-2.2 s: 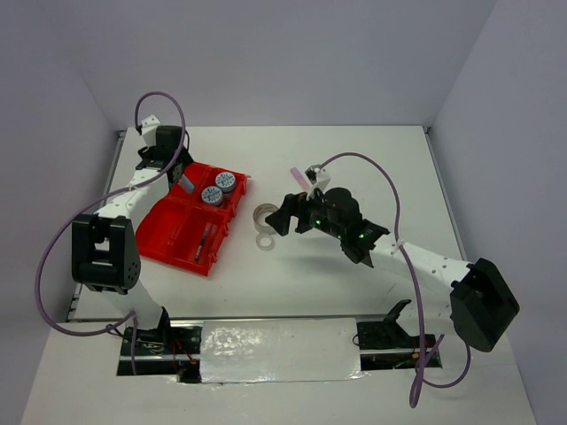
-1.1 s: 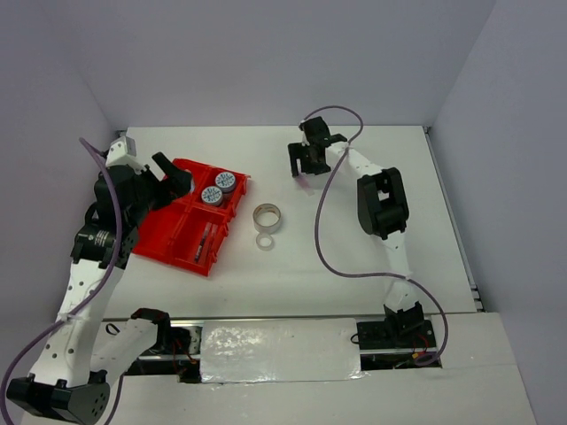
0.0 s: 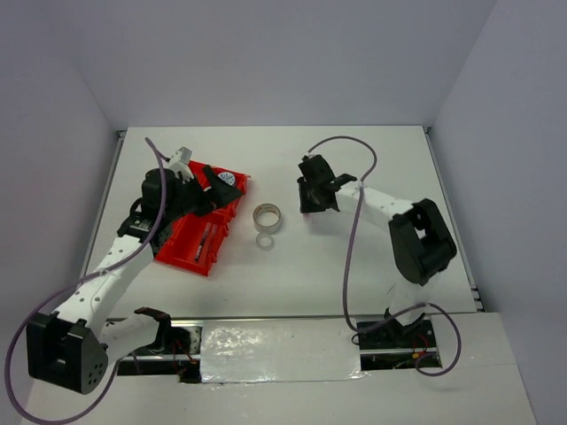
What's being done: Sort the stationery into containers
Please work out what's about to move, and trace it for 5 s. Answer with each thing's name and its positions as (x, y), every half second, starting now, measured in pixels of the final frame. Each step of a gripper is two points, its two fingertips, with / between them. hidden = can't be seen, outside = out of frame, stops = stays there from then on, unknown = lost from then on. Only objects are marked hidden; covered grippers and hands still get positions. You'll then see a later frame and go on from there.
pink highlighter: (307, 211) (257, 199) (231, 191) (189, 174) (187, 179) (185, 182) (185, 182) (185, 182) (185, 182) hidden (185, 182)
large tape roll: (267, 218) (267, 218) (267, 218) (267, 218) (267, 218) (267, 218) (267, 218) (269, 219) (247, 206) (190, 186) (162, 209)
small clear tape roll: (265, 241) (265, 241) (265, 241) (265, 241) (265, 241) (265, 241) (265, 241) (263, 245) (253, 264) stops
robot's left gripper: (222, 199)/(240, 192) (244, 195)/(260, 189) (231, 174)/(235, 172) (170, 143)/(176, 141) (156, 164)/(177, 157) (181, 162)/(209, 156) (248, 204)/(268, 205) (249, 218)/(264, 220) (255, 207)/(255, 207) (148, 210)/(148, 210) (149, 218)/(149, 218)
robot's right gripper: (302, 209)/(308, 209) (257, 211)/(262, 208) (244, 213)/(266, 204) (270, 213)/(295, 206) (277, 208)/(303, 199) (286, 205)/(314, 196) (295, 208)/(322, 199) (294, 210)/(321, 201) (293, 211)/(320, 202) (292, 216)/(318, 206) (287, 219)/(312, 208)

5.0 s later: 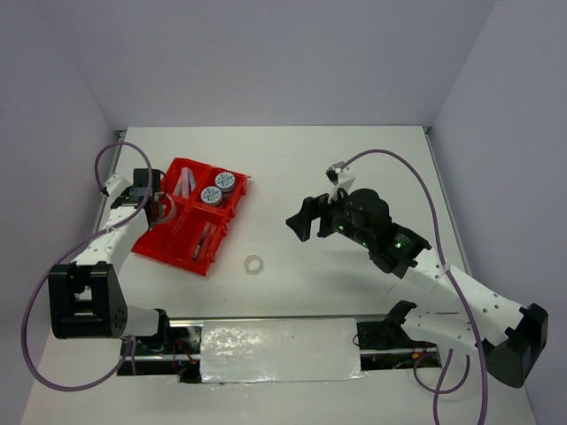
large tape roll: (162, 209) (165, 212) (164, 222) hidden (164, 222) (164, 222) (164, 222) hidden (164, 222) stops
small clear tape roll: (253, 264) (253, 264) (253, 264) (253, 264) (253, 264) (253, 263) (242, 251) (194, 202) (159, 213) (164, 221) (167, 225)
robot's left gripper: (148, 219)/(148, 219) (150, 222)/(153, 218) (143, 227)/(156, 211) (186, 201)/(208, 190) (222, 255)/(243, 255) (234, 259)/(250, 260) (247, 259)/(247, 259) (176, 203)/(176, 203) (149, 215)/(149, 215) (147, 216)/(156, 207) (154, 207)/(179, 189)
robot's right gripper: (288, 219)/(313, 209) (285, 221)/(309, 210) (283, 223)/(307, 212) (287, 218)/(311, 207) (298, 216)/(324, 207) (294, 219)/(320, 210) (293, 220)/(319, 211) (292, 221)/(318, 211) (285, 224)/(309, 214) (284, 223)/(308, 212) (289, 222)/(314, 212)

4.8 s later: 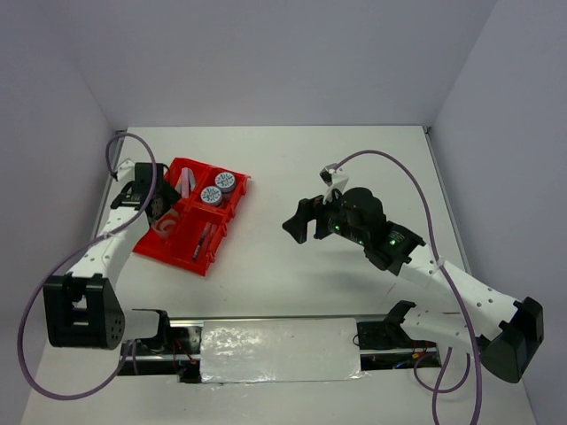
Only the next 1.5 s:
robot's left gripper: (150, 216)/(170, 198) (147, 201)/(179, 190) (131, 225)/(163, 214) (109, 237)/(141, 224)
robot's right gripper: (284, 223)/(308, 213) (341, 202)/(374, 198) (384, 217)/(419, 217) (391, 226)/(425, 226)

